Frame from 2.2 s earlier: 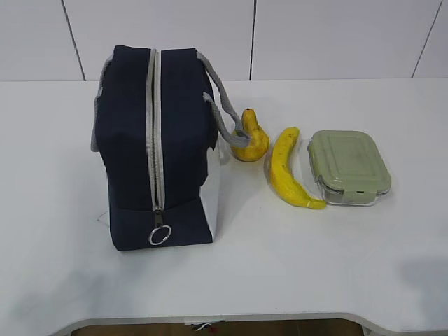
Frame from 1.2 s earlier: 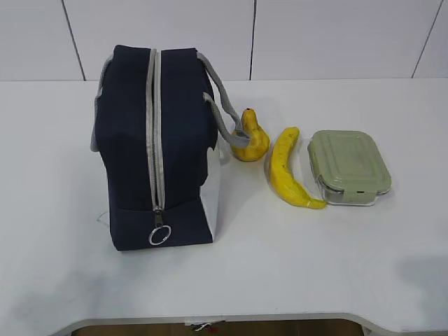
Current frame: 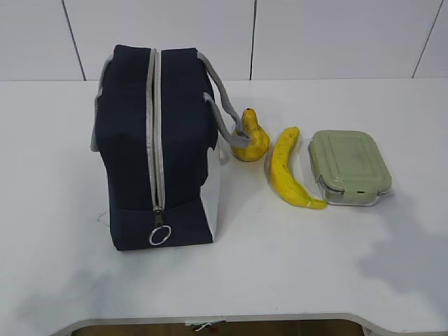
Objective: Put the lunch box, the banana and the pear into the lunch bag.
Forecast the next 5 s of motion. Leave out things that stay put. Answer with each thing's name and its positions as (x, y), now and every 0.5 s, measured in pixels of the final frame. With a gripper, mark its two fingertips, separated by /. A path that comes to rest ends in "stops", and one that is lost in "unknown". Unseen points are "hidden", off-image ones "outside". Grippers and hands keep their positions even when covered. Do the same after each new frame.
robot's right gripper: outside outside (375, 222)/(399, 217) (370, 184)/(386, 188) (392, 135)/(407, 143) (388, 111)/(402, 122) (416, 119)/(430, 134) (416, 134)/(430, 150) (407, 144)/(425, 166) (398, 142)/(415, 162) (379, 139)/(395, 156)

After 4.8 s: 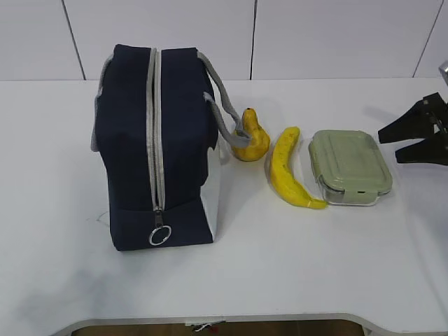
lunch box with green lid: (349, 167) (349, 167) (349, 167) (348, 167) (344, 168) (340, 168) (338, 169) (338, 169) (341, 169) (350, 161) (358, 133)
robot's right gripper: (383, 139)/(399, 156) (371, 147)/(387, 164) (365, 153)/(381, 170) (358, 155)/(374, 172) (351, 157)/(367, 174) (352, 159)/(366, 173) (352, 159)/(364, 172) (353, 159)/(363, 171) (356, 156)/(367, 169) (361, 152)/(374, 165) (372, 123)/(386, 137)

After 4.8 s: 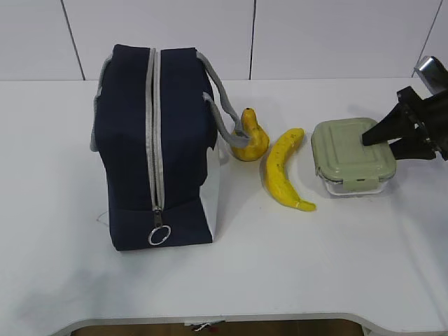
navy lunch bag: (158, 147) (158, 147) (158, 147) (158, 147) (158, 147) (158, 147) (158, 147) (158, 147) (163, 143) (169, 137) (172, 133)
lunch box with green lid: (354, 155) (362, 108) (329, 53) (270, 39) (243, 35) (237, 35) (230, 34) (223, 32) (221, 31) (234, 45) (232, 81)
robot's left gripper: outside outside outside outside (24, 90)/(42, 76) (79, 78)/(94, 64) (110, 96)/(127, 86) (123, 98)/(124, 98) (129, 91)/(129, 91) (137, 78)/(138, 77) (146, 68)/(146, 68)
robot's right gripper: (366, 141)/(379, 154) (379, 90)/(392, 106) (344, 32)/(353, 55) (287, 13)/(295, 41) (264, 10)/(272, 38) (260, 9)/(268, 38) (259, 3)/(267, 33) (246, 4)/(255, 35) (245, 4)/(254, 35) (254, 26)/(267, 48) (255, 59)/(271, 75)

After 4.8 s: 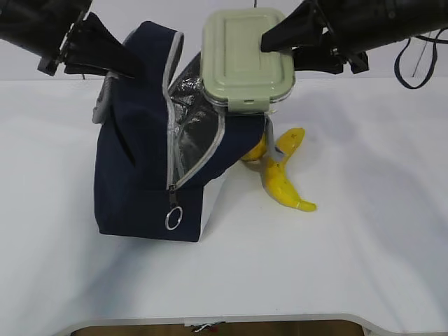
navy lunch bag: (170, 135) (174, 131) (168, 137) (160, 145) (158, 150) (159, 152) (159, 152) (158, 151) (156, 150) (154, 150) (150, 154)
lunch box with green lid: (247, 62) (216, 101) (199, 121) (185, 136) (174, 148) (171, 154) (170, 159) (170, 166) (170, 169) (169, 170) (163, 172)
robot's left gripper: (139, 72)/(139, 72) (155, 68)/(155, 68) (154, 74)/(154, 74) (143, 89)/(143, 89) (145, 101)/(145, 101) (145, 102)/(145, 101) (144, 104)/(144, 104) (144, 104)/(144, 104) (143, 105)/(144, 105) (142, 108)/(142, 108) (129, 123)/(129, 123)
robot's right gripper: (265, 47)/(280, 63) (224, 85)/(241, 99) (191, 111)/(209, 123) (188, 130)/(204, 142) (177, 143)/(193, 155) (177, 152)/(193, 165) (171, 158)/(192, 175) (178, 153)/(205, 165) (190, 114)/(219, 123) (224, 68)/(256, 71) (283, 96)/(319, 90)

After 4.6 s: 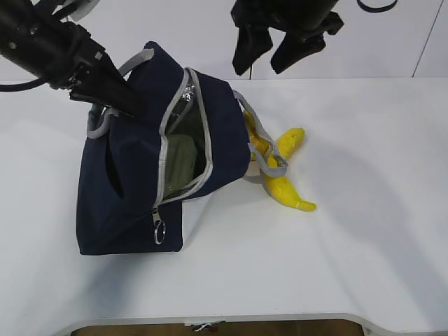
navy lunch bag: (154, 150) (149, 154) (145, 158) (143, 160) (143, 160) (143, 160) (143, 160) (143, 160) (143, 159) (151, 149) (158, 142)
lunch box with green lid: (169, 170) (161, 173) (154, 175) (150, 176) (150, 176) (150, 176) (150, 176) (150, 176) (151, 176) (164, 172) (169, 169)
yellow banana: (282, 173) (282, 173) (282, 173) (282, 173) (282, 173) (285, 172) (290, 166) (293, 136) (267, 95) (211, 74) (194, 104)
robot's left gripper: (141, 109)/(141, 109) (128, 123)/(128, 123) (128, 125)/(128, 125) (127, 125)/(127, 125) (127, 125)/(127, 125) (127, 126)/(127, 126) (127, 126)/(127, 126) (127, 126)/(127, 126) (127, 125)/(127, 125) (140, 95)/(140, 95) (142, 79)/(143, 79)
robot's right gripper: (238, 68)/(272, 68) (289, 96)/(325, 89) (283, 143)/(314, 137) (271, 164)/(301, 160) (262, 169)/(295, 168) (263, 177)/(293, 175) (270, 179)/(288, 178) (273, 148)/(290, 146) (260, 84)/(280, 85) (193, 63)/(210, 69) (176, 95)/(192, 103)

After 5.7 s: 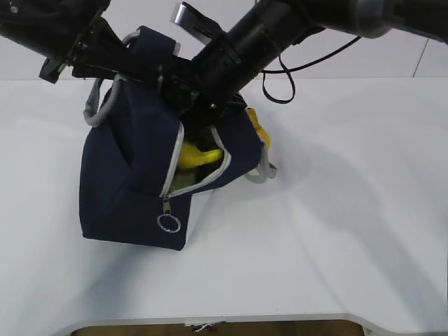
navy lunch bag: (160, 141) (148, 144) (122, 153) stops
lunch box with green lid: (170, 170) (159, 171) (127, 175) stops
yellow banana: (181, 134) (162, 129) (135, 142) stops
yellow pear: (251, 139) (251, 139) (251, 139) (251, 139) (251, 139) (251, 139) (251, 139) (257, 132) (265, 124) (217, 89) (163, 51)
robot's left gripper: (145, 75)/(145, 75) (119, 82)/(119, 82) (65, 109)/(65, 109) stops
robot's right gripper: (153, 121)/(177, 130) (166, 96)/(198, 99) (242, 89)/(274, 77) (237, 91)/(268, 80) (232, 115)/(261, 104) (236, 118)/(264, 107) (237, 119)/(260, 110) (242, 120)/(258, 115) (256, 119)/(268, 114) (239, 42)/(253, 40) (167, 22)/(182, 27)

